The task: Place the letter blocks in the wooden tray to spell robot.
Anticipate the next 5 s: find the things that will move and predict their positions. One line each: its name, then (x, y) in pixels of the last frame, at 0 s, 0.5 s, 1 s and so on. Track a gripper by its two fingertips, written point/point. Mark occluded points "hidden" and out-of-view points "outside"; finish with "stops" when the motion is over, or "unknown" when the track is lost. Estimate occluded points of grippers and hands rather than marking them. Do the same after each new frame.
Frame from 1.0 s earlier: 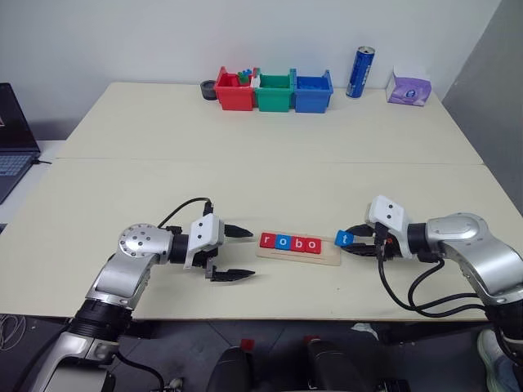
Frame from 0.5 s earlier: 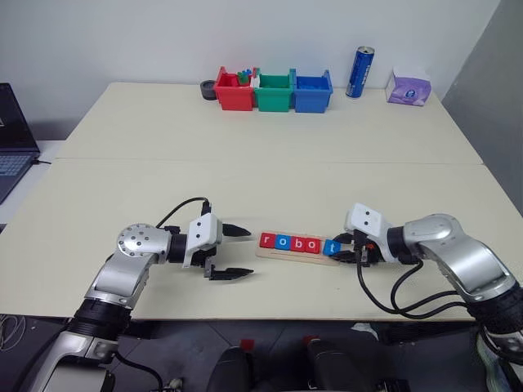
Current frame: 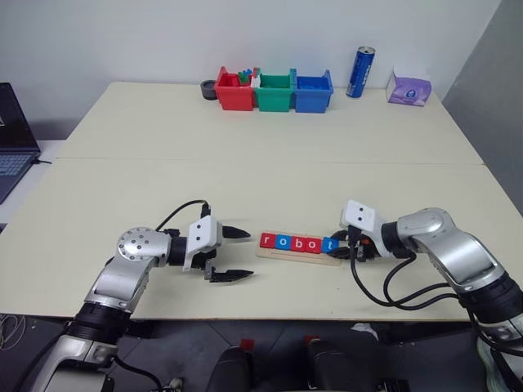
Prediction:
red letter r block: (267, 240) (267, 240) (269, 246) (271, 255) (271, 258) (272, 258) (271, 258) (270, 257) stops
blue letter o block: (283, 242) (283, 242) (284, 246) (287, 251) (286, 252) (287, 252) (286, 252) stops
right gripper: (330, 237)/(326, 254) (330, 239)/(327, 256) (335, 233)/(330, 256) (343, 224)/(335, 254) (359, 220)/(345, 247) (359, 213)/(346, 235) (349, 229)/(345, 237) (343, 245)/(342, 248) (338, 245)/(337, 247) (332, 234)/(331, 237) (332, 237)/(331, 239)

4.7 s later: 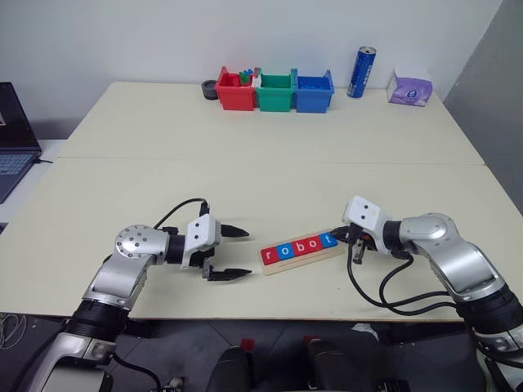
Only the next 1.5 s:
right gripper: (331, 232)/(330, 234) (333, 240)/(332, 243) (334, 248)/(334, 251) (336, 252)/(335, 254)

